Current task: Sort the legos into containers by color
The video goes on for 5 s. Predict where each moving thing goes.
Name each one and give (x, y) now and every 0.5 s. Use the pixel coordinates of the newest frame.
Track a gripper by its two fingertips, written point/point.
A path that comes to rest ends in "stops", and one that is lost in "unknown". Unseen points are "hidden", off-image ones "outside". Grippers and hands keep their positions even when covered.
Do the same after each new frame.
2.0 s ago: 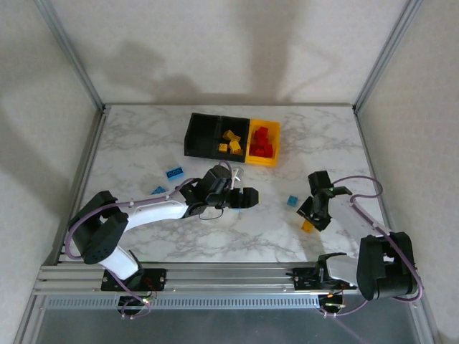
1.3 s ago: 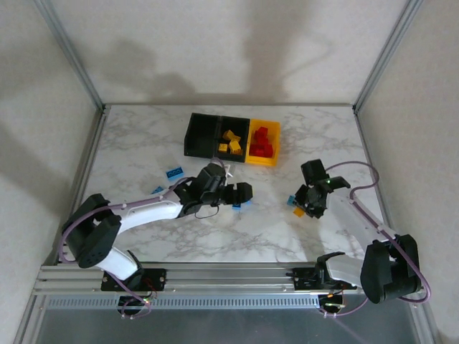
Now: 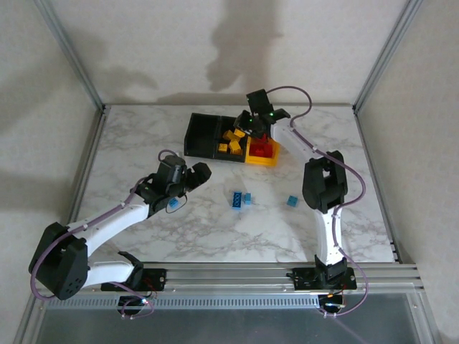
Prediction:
yellow lego brick: (240, 133) (229, 130) (228, 135) stops
long blue lego brick: hidden hidden hidden hidden hidden (176, 174) hidden hidden hidden hidden (202, 138)
robot's left gripper: (191, 180)/(207, 170) (190, 182)/(205, 172) (187, 182)/(202, 172) (179, 185)/(195, 174) (175, 178)/(191, 166) (166, 173)/(186, 162) (164, 173)/(184, 164) (168, 175)/(183, 169) (175, 155)/(189, 148) (191, 132)/(205, 126) (196, 137)/(210, 130)
robot's right gripper: (239, 126)/(245, 129) (229, 124)/(235, 127) (226, 125)/(236, 130) (227, 126)/(239, 131) (235, 146)/(248, 149) (234, 173)/(249, 173) (234, 178)/(249, 178) (235, 178)/(250, 178) (236, 178)/(251, 178) (238, 182)/(252, 182) (238, 181)/(253, 181)

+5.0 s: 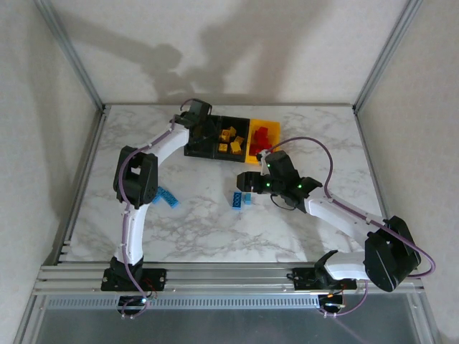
long blue lego brick: (169, 199) (169, 199) (169, 199) (169, 199) hidden hidden hidden (204, 177) (212, 178) stops
robot's left gripper: (196, 137)/(210, 130) (197, 138)/(212, 131) (187, 142)/(205, 134) (165, 181)/(184, 170) (160, 207)/(178, 195) (164, 207)/(177, 199) (172, 197)/(180, 193) (190, 162)/(199, 158) (198, 157)/(210, 152) (204, 177)/(216, 175) (212, 178)/(218, 177)
robot's right gripper: (238, 181)/(253, 181) (239, 182)/(254, 183) (240, 181)/(254, 180) (222, 197)/(235, 190) (215, 205)/(228, 197) (217, 204)/(230, 196) (217, 204)/(231, 196) (220, 200)/(234, 193) (227, 198)/(241, 192) (236, 196)/(251, 191) (238, 198)/(253, 193)

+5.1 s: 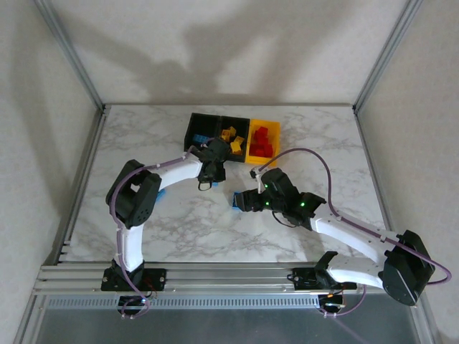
long blue lego brick: (215, 178) (212, 161) (208, 146) (206, 137) stops
long blue lego brick: (156, 194) (156, 194) (156, 194) (156, 194) (156, 194) (156, 194) (156, 194) (156, 194) (157, 197) (165, 200) (175, 183)
robot's left gripper: (212, 177)/(218, 177) (208, 159)/(213, 158) (202, 127)/(207, 126) (205, 135)/(209, 134) (201, 138)/(212, 135) (187, 144)/(201, 140) (158, 174)/(181, 168) (150, 190)/(172, 179) (154, 193)/(175, 183) (161, 198)/(172, 194) (172, 185)/(179, 183)
robot's right gripper: (238, 198)/(253, 193) (235, 197)/(250, 193) (230, 190)/(245, 186) (232, 189)/(247, 185) (232, 189)/(247, 186) (231, 190)/(246, 186) (223, 196)/(237, 190) stops

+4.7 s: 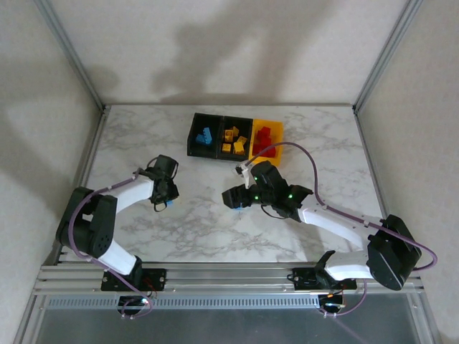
long blue lego brick: (166, 200) (181, 172) (196, 146) (204, 137) (206, 137) (208, 136) stops
robot's left gripper: (163, 197)/(171, 195) (178, 169)/(185, 167) (194, 139)/(200, 137) (196, 132)/(203, 130) (195, 134)/(204, 132) (198, 135)/(208, 133) (200, 141)/(214, 139) (217, 189)/(233, 188) (227, 202)/(241, 202) (231, 204)/(243, 204) (232, 202)/(239, 202)
robot's right gripper: (224, 196)/(237, 190) (224, 194)/(238, 188) (227, 192)/(241, 187) (229, 192)/(243, 187) (230, 192)/(244, 187) (230, 191)/(245, 186) (243, 191)/(258, 189) (257, 200)/(273, 201) (264, 202)/(279, 205) stops

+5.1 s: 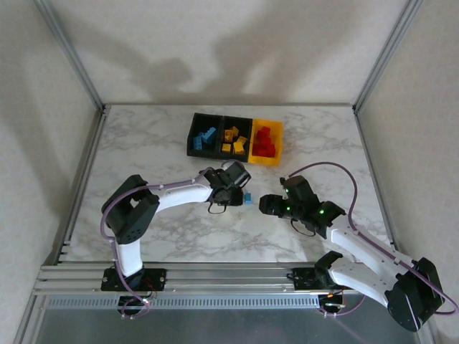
robot's left gripper: (231, 199)/(238, 199) (211, 175)/(217, 175) (203, 133)/(210, 131) (200, 130)/(206, 129) (199, 129)/(205, 127) (197, 130)/(207, 128) (196, 134)/(208, 132) (218, 163)/(231, 162) (234, 190)/(249, 190) (243, 198)/(255, 199) (248, 198)/(253, 198)
robot's right gripper: (262, 204)/(277, 206) (256, 202)/(270, 204) (249, 192)/(263, 194) (249, 190)/(264, 192) (250, 190)/(264, 193) (250, 190)/(264, 193) (252, 190)/(266, 192) (264, 196)/(279, 199) (273, 212)/(290, 216) stops

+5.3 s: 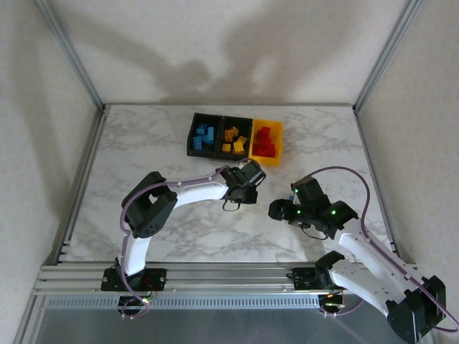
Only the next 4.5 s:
robot's left gripper: (246, 197)/(251, 197) (226, 167)/(231, 167) (205, 134)/(210, 133) (203, 140)/(207, 139) (200, 141)/(208, 140) (197, 147)/(208, 145) (213, 163)/(227, 161) (222, 181)/(236, 180) (228, 184)/(242, 184) (228, 184)/(241, 183)
robot's right gripper: (272, 212)/(288, 216) (262, 198)/(276, 202) (250, 184)/(264, 187) (250, 183)/(263, 186) (250, 183)/(264, 186) (263, 181)/(278, 187) (288, 185)/(303, 194) (287, 192)/(301, 200) (287, 195)/(300, 202) (289, 199)/(292, 200)

